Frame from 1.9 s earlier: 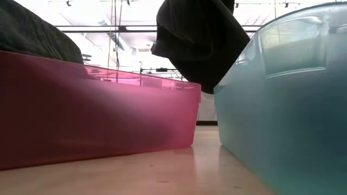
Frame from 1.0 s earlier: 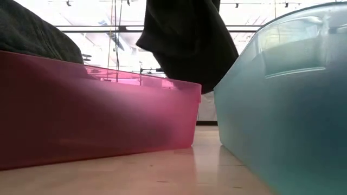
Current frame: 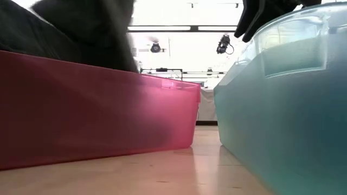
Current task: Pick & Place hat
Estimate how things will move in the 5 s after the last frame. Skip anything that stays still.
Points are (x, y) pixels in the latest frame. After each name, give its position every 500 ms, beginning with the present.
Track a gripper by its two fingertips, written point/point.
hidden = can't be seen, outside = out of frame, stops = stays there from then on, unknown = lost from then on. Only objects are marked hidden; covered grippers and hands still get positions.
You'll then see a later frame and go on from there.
dark gray fabric hat: (95, 38) (90, 40) (86, 42) (81, 43) (75, 48) (67, 53) (59, 59) (55, 65) (58, 72) (61, 80) (64, 81)
dark gray fabric hat: (38, 62) (38, 62) (38, 62) (38, 62) (37, 65) (37, 68) (37, 71) (37, 75) (39, 81) (40, 86) (41, 85)
pink plastic bin: (95, 113) (95, 113) (95, 113) (95, 113) (95, 113) (96, 113) (98, 113) (99, 113) (101, 113) stops
robot's left gripper: outside outside (91, 7)/(89, 7) (58, 6)/outside outside (18, 47)/(18, 46) (6, 111)/(6, 111) outside outside (1, 78)/(0, 78) outside

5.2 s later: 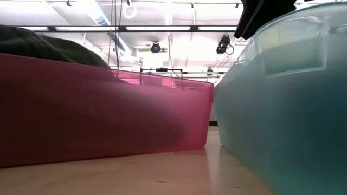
robot's left gripper: outside (92, 7)/(92, 7) outside outside outside (75, 27)/(75, 27) stops
robot's right gripper: (245, 34)/(237, 33) (264, 26)/(260, 25) (279, 14)/(279, 15) outside outside (284, 23)/(284, 23) (279, 38)/(278, 39) stops

